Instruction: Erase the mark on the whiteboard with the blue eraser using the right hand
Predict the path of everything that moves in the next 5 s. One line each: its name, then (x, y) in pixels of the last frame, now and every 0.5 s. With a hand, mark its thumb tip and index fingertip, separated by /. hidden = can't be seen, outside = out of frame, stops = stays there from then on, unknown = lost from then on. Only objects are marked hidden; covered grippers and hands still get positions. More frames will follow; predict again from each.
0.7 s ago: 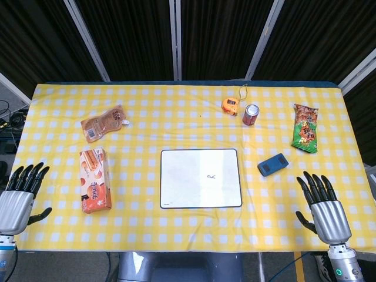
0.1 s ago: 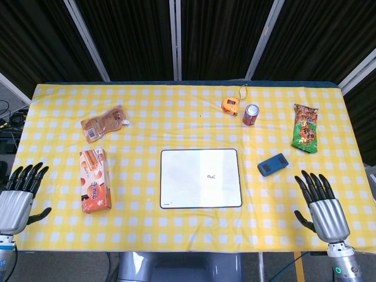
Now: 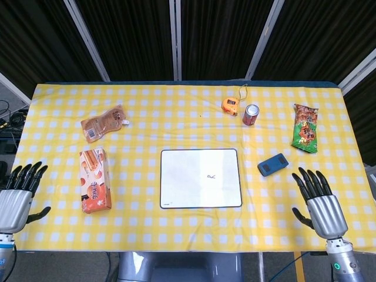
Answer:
blue eraser: (273, 164) (273, 164) (273, 164) (273, 164) (273, 164) (273, 164) (265, 165) (246, 169) (212, 182) (193, 188) (203, 180)
right robot hand: (293, 208)/(293, 173) (283, 192)/(276, 163) (274, 179)/(263, 154) (273, 177)/(263, 155) (273, 176)/(263, 153) (273, 175)/(264, 154) (262, 175)/(256, 155) (243, 178)/(239, 158) (210, 192)/(204, 172) (191, 197)/(183, 178) (200, 189)/(194, 170)

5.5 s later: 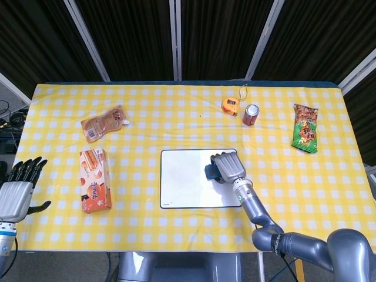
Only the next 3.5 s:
blue eraser: (220, 170) (226, 169) (216, 176) (218, 174) (234, 167) (225, 175) (246, 170) (259, 173)
right robot hand: (215, 179)/(212, 159) (222, 179)/(219, 158) (211, 185)/(207, 165) (214, 183)/(209, 164) (229, 176)/(226, 156) (221, 184)/(216, 164) (242, 180)/(239, 159) (254, 182)/(253, 162)

